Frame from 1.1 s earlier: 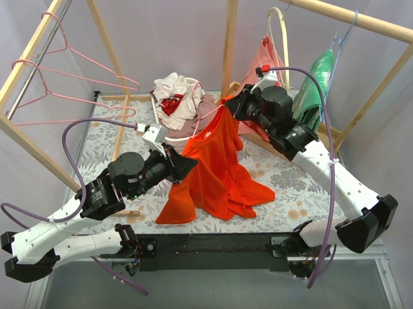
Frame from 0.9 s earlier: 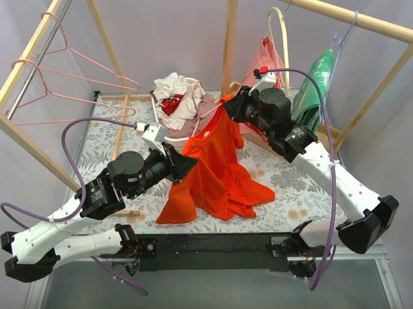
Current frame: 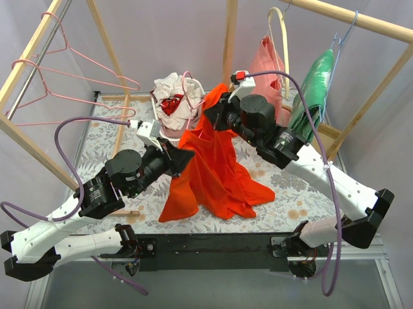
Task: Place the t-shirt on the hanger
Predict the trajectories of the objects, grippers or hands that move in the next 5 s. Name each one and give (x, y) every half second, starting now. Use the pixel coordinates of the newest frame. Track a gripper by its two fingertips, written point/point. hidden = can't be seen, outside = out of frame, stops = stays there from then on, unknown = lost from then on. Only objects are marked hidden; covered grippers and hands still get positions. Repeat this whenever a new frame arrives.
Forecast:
orange t-shirt: (212, 165) (198, 108) (164, 86) (152, 82) (156, 85) (143, 91) (133, 93) (120, 86) (118, 87) (118, 90) (118, 92)
pink wire hanger: (196, 115) (181, 59) (144, 26) (143, 19) (145, 27) (124, 38) (112, 43) (98, 37) (93, 38) (93, 42) (93, 46)
robot's left gripper: (192, 150)/(194, 151) (181, 100)/(183, 99) (160, 44)/(162, 43) (178, 48)/(180, 47) (167, 45)/(169, 43) (141, 50)/(143, 48) (128, 53)/(129, 51) (117, 45)/(119, 44) (113, 43)/(115, 42) (111, 49)/(112, 47) (112, 54)/(115, 50)
robot's right gripper: (206, 110)/(206, 110) (213, 115)/(225, 112) (217, 155)/(228, 153) (214, 165)/(224, 164) (218, 171)/(228, 170) (218, 174)/(227, 172) stops

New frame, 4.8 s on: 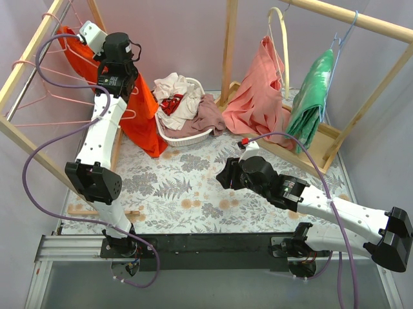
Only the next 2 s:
robot's left gripper: (112, 54)/(114, 51) (109, 60)/(122, 45) (106, 60)/(127, 40) (122, 60)/(145, 45) (202, 124)/(231, 127)
robot's right gripper: (217, 176)/(226, 174) (217, 176)/(227, 174) (217, 176)/(226, 174) (217, 175)/(228, 173) (228, 170)/(241, 168)

